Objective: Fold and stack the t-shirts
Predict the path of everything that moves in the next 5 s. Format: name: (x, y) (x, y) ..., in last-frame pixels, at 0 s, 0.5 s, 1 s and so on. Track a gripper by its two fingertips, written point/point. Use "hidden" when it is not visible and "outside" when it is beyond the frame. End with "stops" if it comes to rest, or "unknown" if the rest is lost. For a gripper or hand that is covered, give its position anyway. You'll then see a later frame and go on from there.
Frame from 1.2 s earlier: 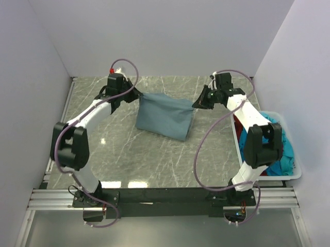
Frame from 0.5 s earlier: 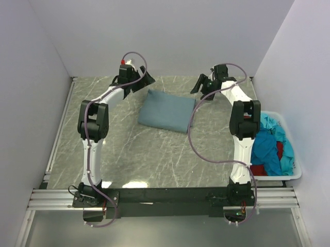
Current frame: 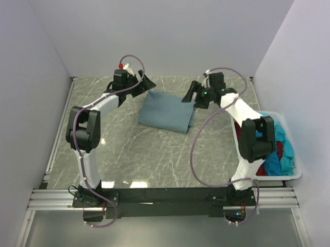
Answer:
folded grey-blue t-shirt: (166, 112) (166, 112) (166, 113) (166, 113) (166, 113) (166, 112) (184, 106) (212, 96) (222, 93) (225, 92) (225, 92)
robot's left gripper: (145, 91)/(156, 85) (149, 113)/(158, 107) (144, 115)/(155, 108) (115, 106)/(128, 98) (113, 128)/(126, 119) (114, 127)/(127, 119) (114, 127)/(127, 119) (115, 124)/(129, 116) (119, 122)/(133, 113) (118, 117)/(132, 109) (112, 116)/(125, 108)
robot's right gripper: (182, 101)/(193, 106) (172, 122)/(182, 127) (178, 119)/(189, 123) (186, 108)/(199, 111) (183, 114)/(193, 115) (186, 114)/(186, 114) (200, 98)/(201, 98) (231, 93)/(232, 93) (242, 87)/(243, 87) (239, 85)/(253, 84) (218, 81)/(235, 83)

